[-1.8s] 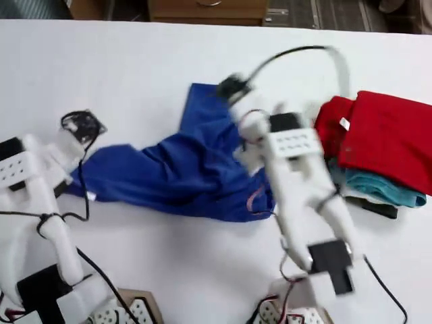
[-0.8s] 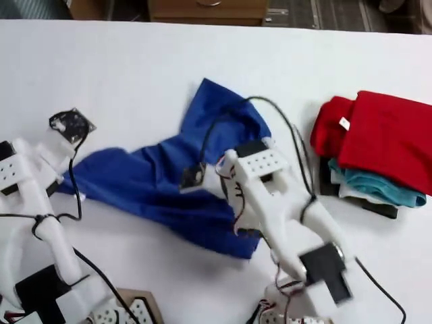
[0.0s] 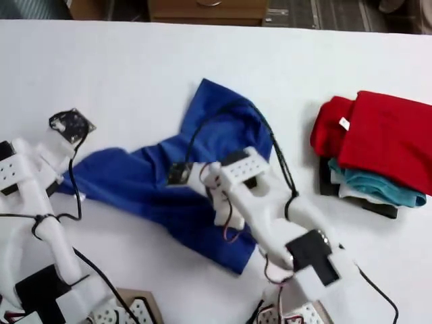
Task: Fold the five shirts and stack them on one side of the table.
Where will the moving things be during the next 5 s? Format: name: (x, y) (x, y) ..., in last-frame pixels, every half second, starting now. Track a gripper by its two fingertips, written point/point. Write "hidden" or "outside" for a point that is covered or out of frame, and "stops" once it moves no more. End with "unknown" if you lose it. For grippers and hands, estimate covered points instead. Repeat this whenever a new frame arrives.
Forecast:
blue T-shirt with white print: (187, 175) (177, 155) (177, 155) (177, 154) (177, 154) (178, 153) (178, 153) (179, 153) (178, 153) (178, 153) (177, 142)
left gripper: (57, 186)/(60, 183) (57, 186)/(60, 183) (57, 186)/(60, 183) (57, 186)/(60, 183) (57, 186)/(60, 183) (60, 186)/(63, 183) (63, 187)/(66, 184) (65, 187)/(67, 184) (65, 187)/(67, 184) (65, 186)/(67, 184) (73, 138)/(76, 136)
right gripper: (236, 209)/(239, 196) (234, 140)/(236, 135) (234, 140)/(237, 124) (238, 190)/(240, 171) (240, 184)/(244, 167) (238, 187)/(241, 171) (236, 190)/(238, 175) (235, 189)/(236, 176) (234, 179)/(235, 171) (233, 170)/(234, 166) (257, 111)/(259, 107)

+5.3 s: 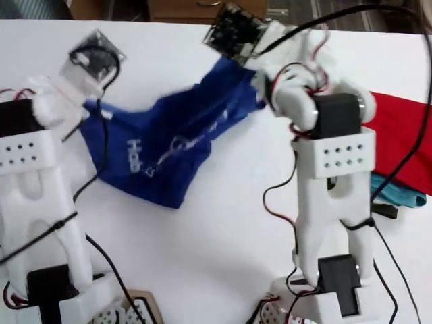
blue T-shirt with white print: (177, 135) (181, 108) (197, 105) (216, 108) (215, 123) (214, 137) (214, 156) (202, 144) (197, 130) (198, 130) (198, 137)
left gripper: (78, 109)/(82, 107) (59, 86)/(63, 83) (42, 75)/(46, 72) (26, 67)/(30, 65) (21, 88)/(25, 85) (16, 108)/(20, 105) (20, 123)/(24, 119) (38, 101)/(42, 98) (62, 83)/(66, 80) (84, 90)/(88, 87) (96, 123)/(99, 121)
right gripper: (271, 76)/(273, 72) (305, 31)/(307, 25) (335, 14)/(338, 10) (363, 5)/(367, 1) (358, 23)/(362, 19) (352, 41)/(357, 36) (339, 75)/(344, 69) (299, 41)/(304, 35) (273, 19)/(277, 14) (267, 48)/(270, 43) (269, 97)/(271, 93)

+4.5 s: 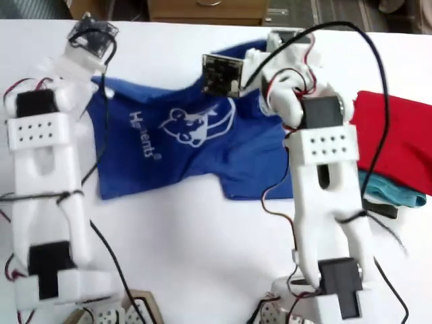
blue T-shirt with white print: (198, 130) (198, 137) (198, 144) stops
left gripper: (84, 90)/(88, 87) (96, 123)/(99, 121) (105, 152)/(109, 151) (107, 162)/(112, 161) (103, 163)/(116, 163) (94, 143)/(111, 142) (109, 147)/(127, 148) (107, 142)/(125, 143) (111, 140)/(127, 141) (115, 140)/(128, 141) (106, 136)/(115, 137)
right gripper: (267, 48)/(270, 43) (269, 97)/(271, 93) (271, 141)/(272, 137) (276, 159)/(279, 153) (275, 169)/(280, 157) (272, 153)/(282, 139) (261, 165)/(271, 152) (265, 135)/(276, 122) (258, 121)/(265, 112) (258, 115)/(262, 110) (273, 104)/(276, 101)

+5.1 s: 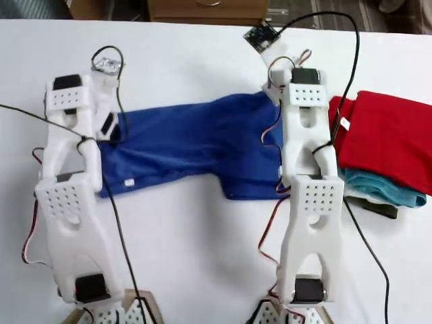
left gripper: (103, 135)/(111, 136) (102, 137)/(114, 138) (108, 162)/(121, 164) (112, 175)/(124, 177) stops
right gripper: (276, 101)/(279, 98) (276, 109)/(283, 98) (263, 128)/(271, 114) (255, 145)/(263, 130) (253, 159)/(260, 144) (251, 173)/(258, 158) (249, 164)/(254, 149) (248, 151)/(251, 134) (247, 138)/(250, 122) (263, 134)/(267, 117) (263, 134)/(265, 125)

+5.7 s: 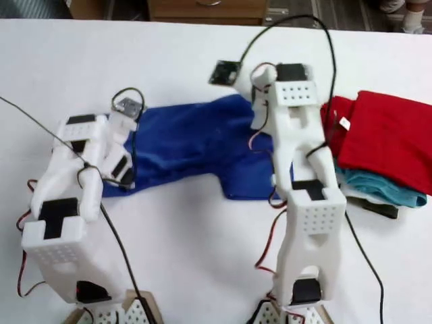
blue T-shirt with white print: (199, 144) (199, 144) (199, 144) (199, 144) (199, 144) (198, 143) (196, 141) (192, 137) (190, 136) (193, 139) (196, 141)
right gripper: (263, 122)/(265, 115) (262, 124)/(265, 110) (259, 132)/(263, 115) (252, 179)/(253, 162) (250, 190)/(251, 179) (252, 170)/(252, 164) (254, 140)/(255, 136) (245, 114)/(246, 110) (237, 113)/(238, 104) (243, 143)/(244, 131) (249, 173)/(249, 158)

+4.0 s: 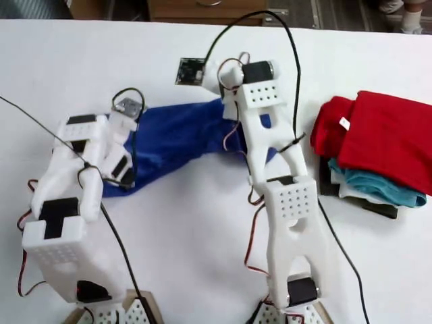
blue T-shirt with white print: (190, 136) (193, 139) (196, 141) (198, 143) (198, 143) (198, 143) (198, 143) (198, 143) (197, 143) (196, 141) (191, 137)
right gripper: (237, 113)/(238, 104) (243, 143)/(244, 131) (249, 173)/(249, 158) (253, 193)/(253, 177) (252, 195)/(252, 179) (251, 191)/(251, 176) (251, 190)/(251, 176) (251, 189)/(251, 177) (249, 186)/(249, 178) (247, 172)/(247, 168) (244, 142)/(244, 138)

